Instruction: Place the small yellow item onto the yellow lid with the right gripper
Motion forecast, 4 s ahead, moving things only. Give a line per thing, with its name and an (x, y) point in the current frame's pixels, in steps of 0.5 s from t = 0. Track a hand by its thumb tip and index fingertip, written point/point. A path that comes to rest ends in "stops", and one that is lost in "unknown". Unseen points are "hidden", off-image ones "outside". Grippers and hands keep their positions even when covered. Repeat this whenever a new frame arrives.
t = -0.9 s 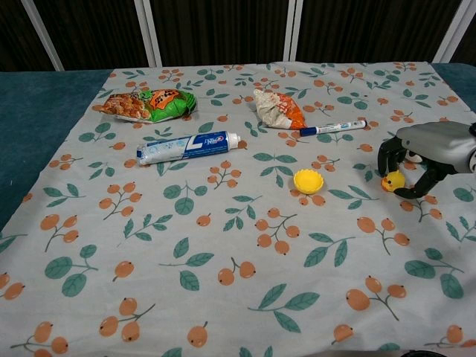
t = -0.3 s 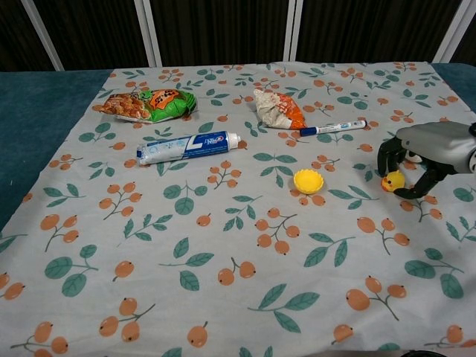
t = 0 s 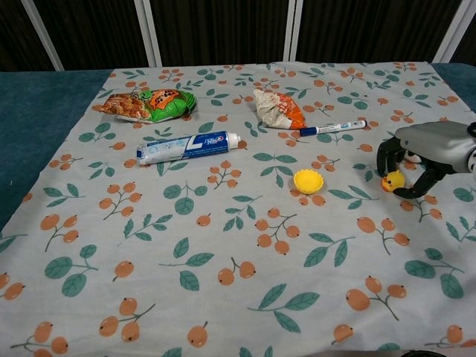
small yellow duck toy: (393, 181) (393, 182) (386, 171) (346, 160) (318, 171) (312, 175) (310, 178) stops
five-fingered robot hand: (395, 192)/(382, 174) (393, 193)/(383, 176) (387, 182)/(376, 165) (347, 172)/(335, 155) (320, 182)/(308, 165) (314, 186)/(301, 170) (315, 185)/(294, 161) (338, 157)/(307, 119) outside

